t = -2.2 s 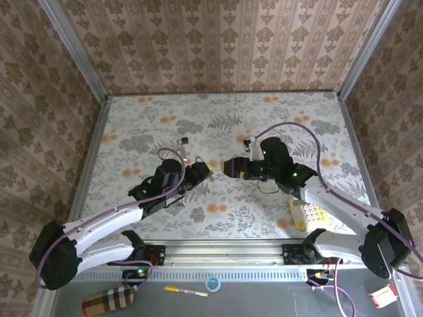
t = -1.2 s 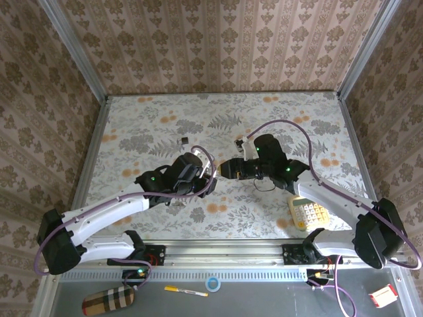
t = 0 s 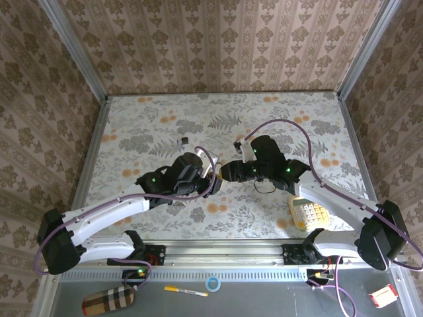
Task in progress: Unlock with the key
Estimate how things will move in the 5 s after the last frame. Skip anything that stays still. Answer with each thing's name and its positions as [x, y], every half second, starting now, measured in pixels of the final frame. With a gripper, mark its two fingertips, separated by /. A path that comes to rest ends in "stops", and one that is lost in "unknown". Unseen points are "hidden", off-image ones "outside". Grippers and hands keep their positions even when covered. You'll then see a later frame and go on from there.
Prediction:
robot's left gripper: [212, 176]/[220, 181] [211, 181]/[219, 188] [211, 182]/[219, 189] [212, 181]/[219, 189] [212, 180]/[219, 188] [212, 179]/[219, 187] [207, 175]/[215, 182] [231, 179]/[239, 184] [237, 181]/[245, 185] [237, 182]/[246, 184] [231, 184]/[239, 185]
robot's right gripper: [221, 171]/[228, 170] [227, 165]/[237, 165] [221, 171]/[231, 172] [219, 175]/[228, 176] [219, 171]/[229, 173] [223, 170]/[233, 173] [236, 163]/[251, 168] [252, 164]/[272, 168] [268, 168]/[290, 169] [272, 171]/[295, 172] [273, 171]/[295, 172]

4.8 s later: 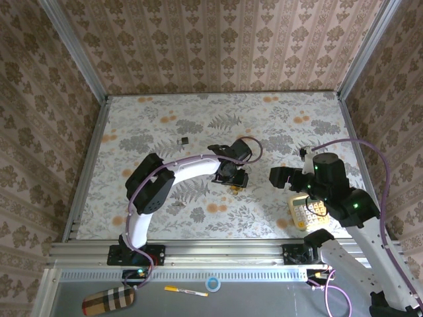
robot's left gripper: [233, 184]/[242, 185] [226, 182]/[235, 184] [223, 182]/[232, 183] [220, 181]/[234, 181] [179, 166]/[197, 161] [141, 179]/[160, 172] [132, 185]/[154, 180] [130, 186]/[152, 180] [128, 188]/[151, 182] [132, 194]/[154, 187] [158, 188]/[174, 179]
robot's right gripper: [273, 171]/[295, 172] [272, 172]/[295, 173] [272, 175]/[295, 176] [272, 176]/[295, 178] [266, 181]/[284, 185] [202, 206]/[215, 205] [180, 205]/[191, 205] [182, 206]/[192, 205] [181, 205]/[191, 204] [190, 204]/[191, 204] [200, 194]/[200, 194]

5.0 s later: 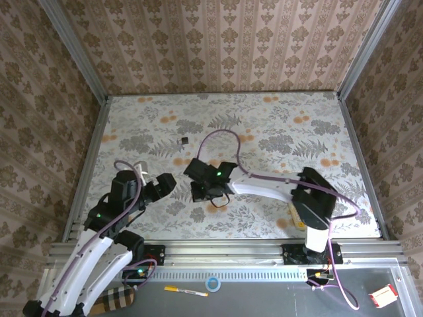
small silver keys on a ring: hidden hidden hidden hidden hidden hidden hidden hidden [202, 182] [201, 181] [195, 173]
robot's left gripper: [158, 188]/[174, 179] [190, 186]/[199, 173] [211, 186]/[214, 170] [211, 184]/[212, 168] [204, 179]/[204, 164] [200, 179]/[201, 163] [209, 178]/[207, 162] [207, 173]/[205, 164] [203, 170]/[203, 166] [200, 169]/[200, 169] [192, 160]/[192, 159]
robot's right gripper: [199, 195]/[200, 195] [210, 180]/[210, 180] [215, 179]/[215, 178] [210, 179]/[210, 179] [209, 181]/[209, 181] [207, 179]/[208, 179] [202, 179]/[202, 179] [202, 181]/[202, 181] [204, 183]/[204, 183] [204, 183]/[205, 183] [209, 172]/[219, 174]

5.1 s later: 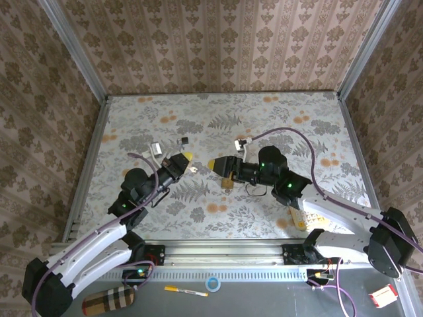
robot's left gripper: [191, 154]/[191, 154] [195, 153]/[195, 153] [198, 154]/[198, 154] [200, 156]/[200, 156] [186, 165]/[188, 155] [198, 178]/[199, 167] [203, 177]/[204, 172] [202, 174]/[202, 174] [195, 160]/[195, 160] [197, 153]/[197, 153] [201, 148]/[201, 148]
robot's right gripper: [209, 165]/[216, 168] [199, 173]/[202, 175] [198, 175]/[199, 176] [198, 175]/[198, 176] [205, 176]/[205, 176] [207, 180]/[208, 179] [203, 184]/[203, 183] [202, 184]/[203, 183] [213, 173]/[230, 162] [205, 169]/[212, 171] [203, 168]/[205, 170]

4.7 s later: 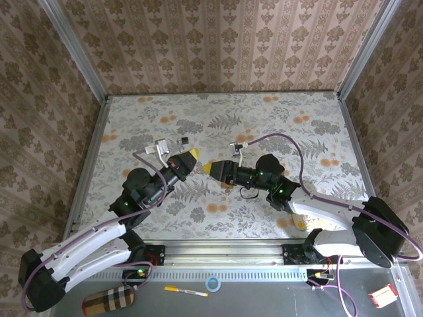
small silver keys on a ring: [198, 168] [201, 165] hidden hidden hidden hidden hidden hidden [206, 172] hidden hidden
robot's left gripper: [197, 150]/[197, 150] [201, 146]/[201, 146] [205, 149]/[205, 149] [206, 149]/[206, 149] [206, 151]/[206, 151] [206, 151]/[206, 151] [208, 153]/[208, 153] [208, 154]/[208, 154] [208, 153]/[208, 153] [215, 156]/[216, 156] [215, 153]/[215, 153]
robot's right gripper: [204, 168]/[208, 170] [202, 169]/[204, 170] [201, 170]/[202, 170] [201, 170]/[202, 170] [202, 170]/[202, 170] [203, 170]/[204, 170] [206, 170]/[207, 170] [206, 170]/[207, 170] [217, 167]/[219, 166] [211, 172]/[212, 171] [209, 175]/[209, 174]

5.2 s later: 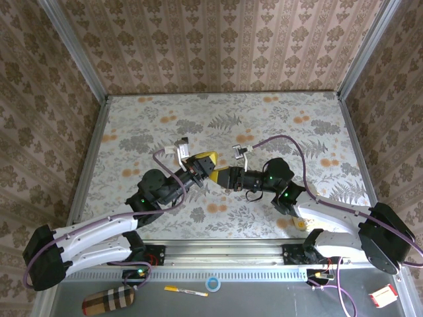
small silver keys on a ring: hidden hidden hidden hidden hidden [216, 174] [220, 176] [225, 178] [227, 181] [233, 186] [235, 187]
robot's left gripper: [216, 154]/[216, 154] [216, 154]/[217, 154] [218, 154]/[218, 154] [217, 158]/[217, 158] [216, 156]/[216, 156] [216, 155]/[217, 155] [176, 157]/[186, 152] [156, 171]/[171, 159] [174, 159]/[187, 151] [177, 147]/[189, 141] [178, 140]/[188, 135]
robot's right gripper: [209, 175]/[209, 174] [211, 175]/[211, 175] [213, 175]/[213, 175] [214, 178]/[214, 178] [215, 175]/[215, 175] [217, 174]/[217, 173] [225, 174]/[225, 173] [228, 176]/[228, 175] [231, 179]/[231, 179] [237, 186]/[237, 186] [238, 188]/[239, 188]

